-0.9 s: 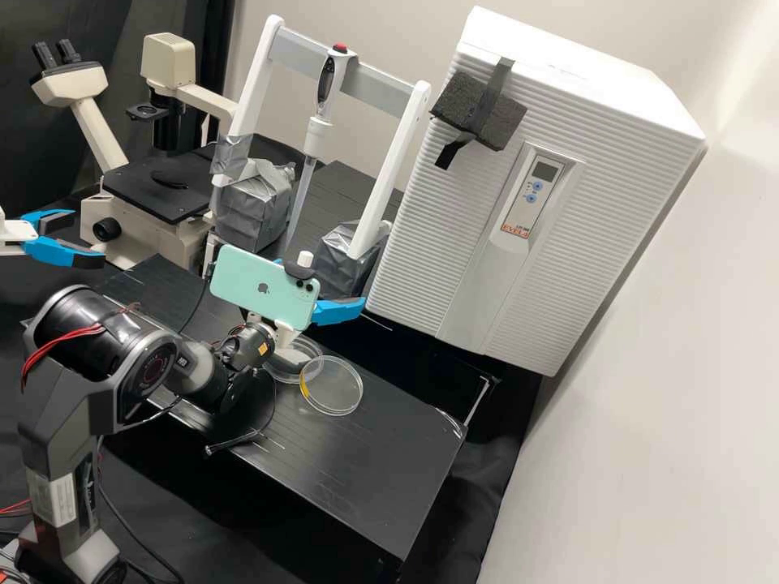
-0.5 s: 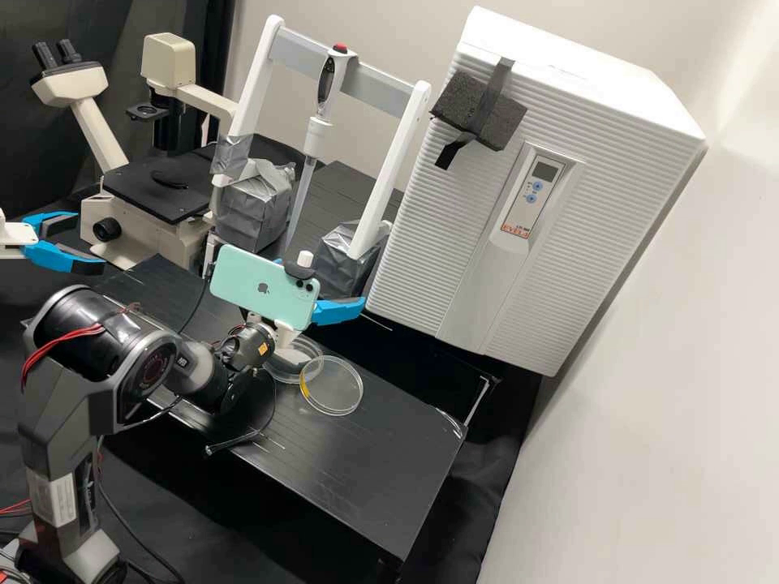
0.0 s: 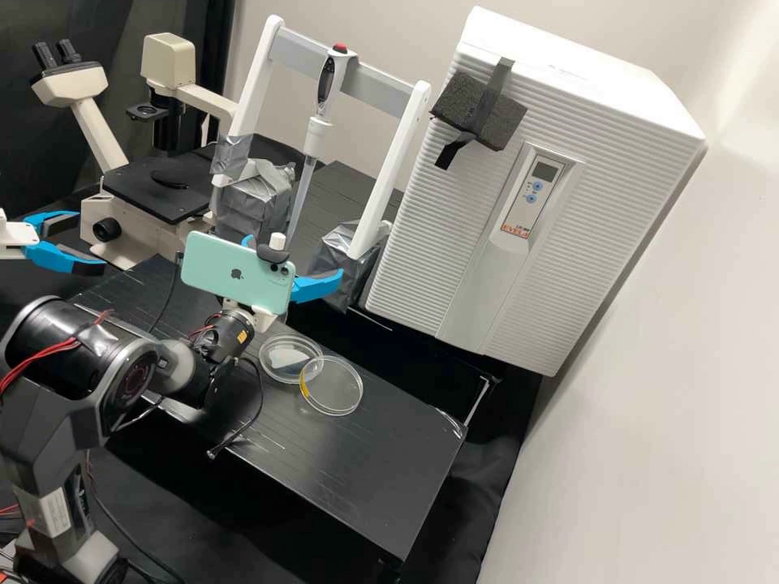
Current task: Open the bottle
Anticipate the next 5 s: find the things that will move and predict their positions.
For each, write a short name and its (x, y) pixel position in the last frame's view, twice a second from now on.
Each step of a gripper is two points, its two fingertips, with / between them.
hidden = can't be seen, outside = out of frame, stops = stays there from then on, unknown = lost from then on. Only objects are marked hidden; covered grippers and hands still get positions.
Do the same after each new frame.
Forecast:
robot's right gripper: (343, 278)/(236, 236) (324, 286)/(216, 254) (284, 272)/(256, 265) (284, 274)/(256, 267) (286, 270)/(258, 263) (279, 269)/(251, 262) (279, 270)/(251, 263) (284, 257)/(255, 249) (241, 286)/(210, 282) (239, 296)/(208, 291) (277, 311)/(156, 296)

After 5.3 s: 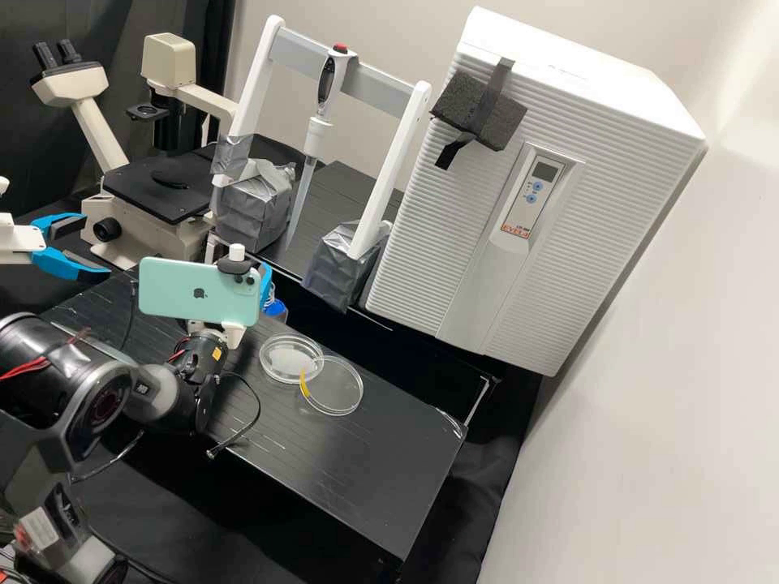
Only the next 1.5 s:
robot's right gripper: (264, 265)/(234, 259) (244, 290)/(213, 286) (281, 311)/(159, 294) (286, 305)/(164, 286)

